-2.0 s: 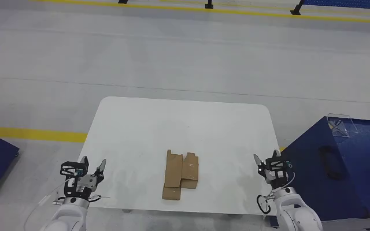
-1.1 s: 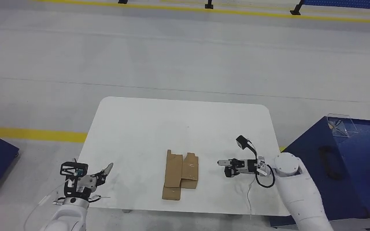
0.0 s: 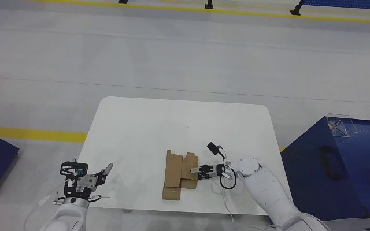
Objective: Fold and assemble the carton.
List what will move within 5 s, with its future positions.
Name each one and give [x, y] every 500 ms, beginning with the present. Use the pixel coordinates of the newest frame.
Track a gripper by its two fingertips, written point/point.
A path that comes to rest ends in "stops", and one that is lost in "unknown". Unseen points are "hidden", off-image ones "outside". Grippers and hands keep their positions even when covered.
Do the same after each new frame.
brown cardboard carton: [180, 173] [176, 169] [178, 158] [186, 157] [202, 154] [215, 99] [207, 104] [202, 115] [207, 120] [211, 118] [210, 120]
robot's right gripper: [190, 170]/[196, 175] [184, 164]/[184, 164] [196, 156]/[196, 156] [202, 156]/[202, 156] [238, 161]/[237, 161] [217, 112]/[217, 113] [214, 111]/[214, 111] [229, 124]/[228, 124] [219, 134]/[219, 134] [234, 131]/[234, 130] [234, 133]/[234, 132]

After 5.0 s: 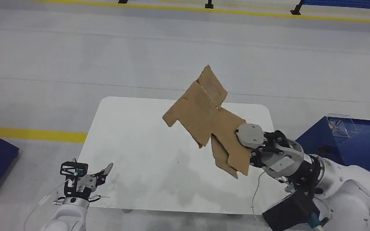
brown cardboard carton: [210, 120] [179, 170] [250, 165] [210, 150] [186, 165] [179, 171] [171, 176] [168, 179] [166, 176] [174, 156] [182, 146]
robot's left gripper: [76, 159]/[114, 164] [76, 159]/[114, 164] [76, 159]/[114, 164] [76, 159]/[114, 164] [76, 159]/[114, 164] [85, 157]/[115, 155] [144, 165]/[143, 153] [157, 175]/[154, 169] [155, 173]/[155, 172] [156, 141]/[156, 141] [169, 151]/[168, 151]
robot's right gripper: [234, 133]/[234, 132] [198, 179]/[198, 179] [262, 171]/[262, 170] [206, 171]/[206, 171] [202, 175]/[202, 175] [202, 170]/[202, 170] [183, 181]/[182, 181] [181, 183]/[181, 183] [186, 183]/[177, 183] [212, 178]/[200, 152] [193, 196]/[195, 158]

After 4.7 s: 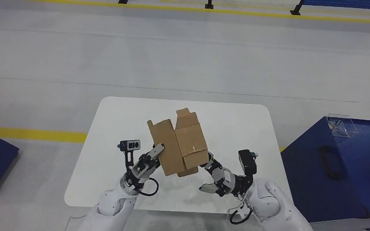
brown cardboard carton: [180, 144] [183, 148] [185, 151] [187, 155] [182, 172] [176, 189] [177, 184] [184, 179] [180, 185] [178, 189] [177, 189]
robot's left gripper: [164, 143]/[164, 144] [168, 148]/[167, 148] [163, 147]/[162, 148] [126, 131]/[95, 134] [161, 148]/[142, 147] [173, 167]/[161, 159] [163, 154]/[152, 154] [151, 161]/[159, 169] [158, 171]/[173, 185] [161, 172]/[176, 186] [173, 182]/[178, 185]
robot's right gripper: [202, 189]/[198, 154] [191, 191]/[192, 161] [188, 172]/[188, 172] [192, 172]/[192, 171] [186, 201]/[186, 201] [189, 200]/[189, 200] [190, 197]/[190, 197] [195, 192]/[195, 191] [195, 196]/[194, 196] [194, 201]/[194, 200] [195, 201]/[195, 201]

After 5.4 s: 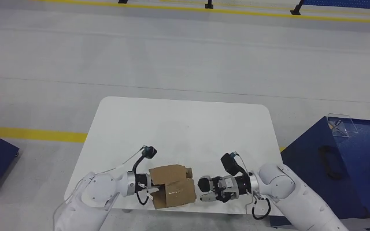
brown cardboard carton: [173, 186] [175, 176] [184, 156] [191, 156] [193, 152] [191, 149] [190, 146] [194, 150] [200, 157] [202, 159] [203, 161]
robot's left gripper: [178, 178]/[178, 178] [182, 169]/[182, 169] [195, 167]/[195, 167] [203, 166]/[203, 166] [205, 161]/[205, 161] [204, 155]/[204, 155] [203, 153]/[203, 153] [206, 157]/[206, 156] [211, 166]/[211, 166] stops
robot's right gripper: [201, 201]/[198, 185] [215, 190]/[208, 163] [232, 166]/[226, 145] [220, 159]/[230, 139] [208, 169]/[217, 148] [216, 154]/[223, 134] [210, 158]/[217, 137] [217, 146]/[226, 130] [211, 150]/[221, 133] [219, 144]/[227, 130] [228, 146]/[228, 130]

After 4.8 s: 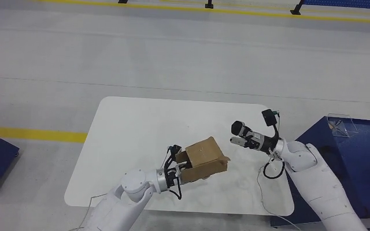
robot's right gripper: [231, 140]/[232, 126] [219, 152]/[221, 135] [219, 152]/[225, 136] [215, 150]/[222, 134] [214, 155]/[219, 139] [211, 152]/[218, 136] [209, 152]/[216, 136] [224, 148]/[226, 130] [213, 159]/[217, 139] [218, 154]/[222, 135] [214, 158]/[218, 138]

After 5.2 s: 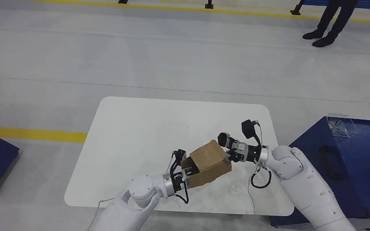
brown cardboard carton: [206, 164] [196, 153] [195, 156] [195, 157] [192, 154] [190, 153] [190, 152] [191, 153] stops
robot's left gripper: [217, 169]/[217, 169] [208, 155]/[208, 155] [209, 158]/[209, 158] [206, 157]/[206, 157] [205, 156]/[205, 156] [202, 153]/[202, 153] [203, 153]/[203, 153] [202, 153]/[202, 152] [206, 155]/[206, 155] stops
robot's right gripper: [215, 157]/[218, 137] [229, 145]/[233, 127] [213, 154]/[223, 133] [206, 155]/[216, 134] [207, 132]/[227, 112] [198, 141]/[217, 117] [194, 148]/[213, 123] [218, 137]/[232, 121] [211, 152]/[217, 136] [211, 152]/[216, 134] [210, 147]/[216, 128]

